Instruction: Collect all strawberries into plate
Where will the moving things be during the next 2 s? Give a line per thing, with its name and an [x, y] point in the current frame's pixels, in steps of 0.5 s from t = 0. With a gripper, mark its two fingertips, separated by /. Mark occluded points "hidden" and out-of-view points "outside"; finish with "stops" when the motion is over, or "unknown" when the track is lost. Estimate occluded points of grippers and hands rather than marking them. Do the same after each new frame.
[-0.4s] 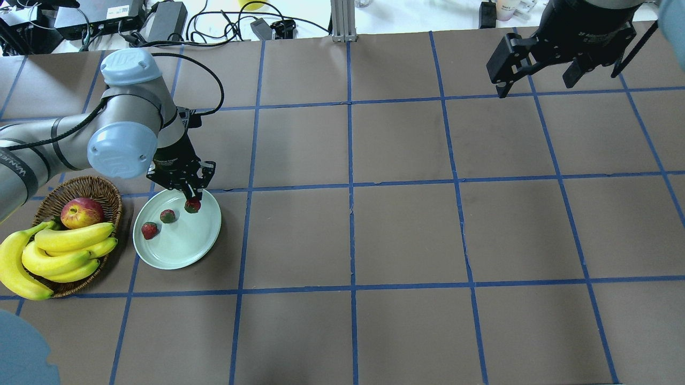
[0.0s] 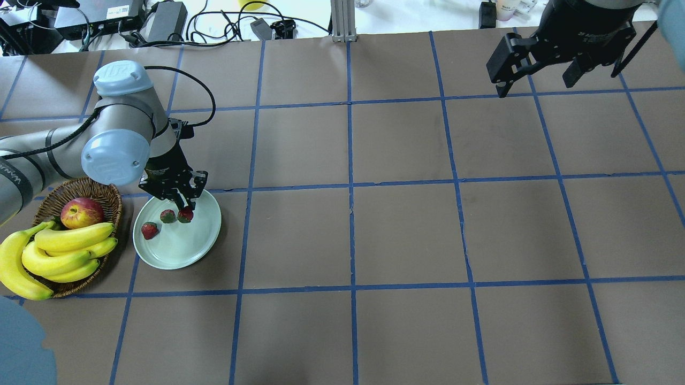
red strawberry: [185, 215] [198, 221] [209, 227] stops
robot's left gripper: [183, 208]/[192, 207] [166, 192]/[197, 189] [151, 149]/[198, 143] [148, 130]/[204, 128] [141, 142]/[199, 140]

